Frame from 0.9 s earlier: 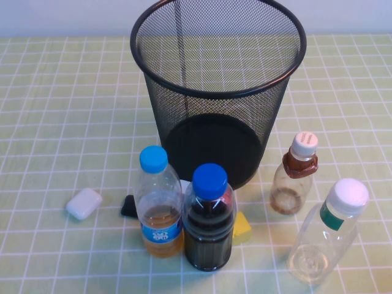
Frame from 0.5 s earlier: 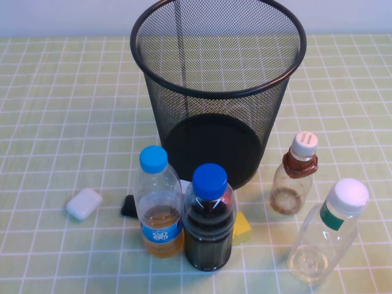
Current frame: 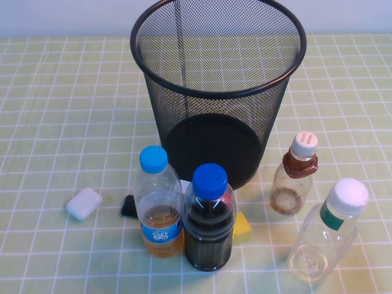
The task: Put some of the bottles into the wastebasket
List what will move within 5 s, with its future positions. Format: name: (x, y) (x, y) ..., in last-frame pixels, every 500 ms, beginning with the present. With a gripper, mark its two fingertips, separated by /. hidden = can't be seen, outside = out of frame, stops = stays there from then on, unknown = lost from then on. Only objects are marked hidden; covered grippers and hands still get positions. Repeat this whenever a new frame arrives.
clear bottle with green label: (325, 233) (325, 233) (325, 233) (325, 233) (325, 233) (325, 233) (325, 233) (349, 226) (303, 153) (258, 80) (238, 63)
black robot gripper: outside outside outside outside outside outside (328, 181)/(348, 214) (348, 173)/(369, 206) (306, 106)/(328, 135) (263, 40)/(286, 64) (266, 41)/(290, 67)

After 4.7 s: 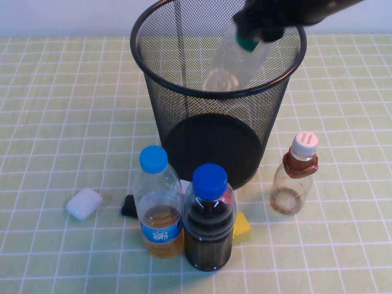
clear bottle with green label: (239, 50) (238, 71) (236, 92) (227, 110) (215, 125) (212, 128) (212, 128) (210, 125) (208, 120) (205, 115) (205, 115)
small bottle with brown label: (294, 175) (294, 175) (294, 175) (294, 174) (295, 173) hidden hidden hidden hidden (216, 151) (216, 151)
black robot gripper: (246, 13)/(269, 36) (279, 59)/(303, 87) (312, 105)/(336, 139) (313, 128)/(336, 161) (294, 137)/(313, 164) outside outside outside outside (379, 18)/(391, 56) outside

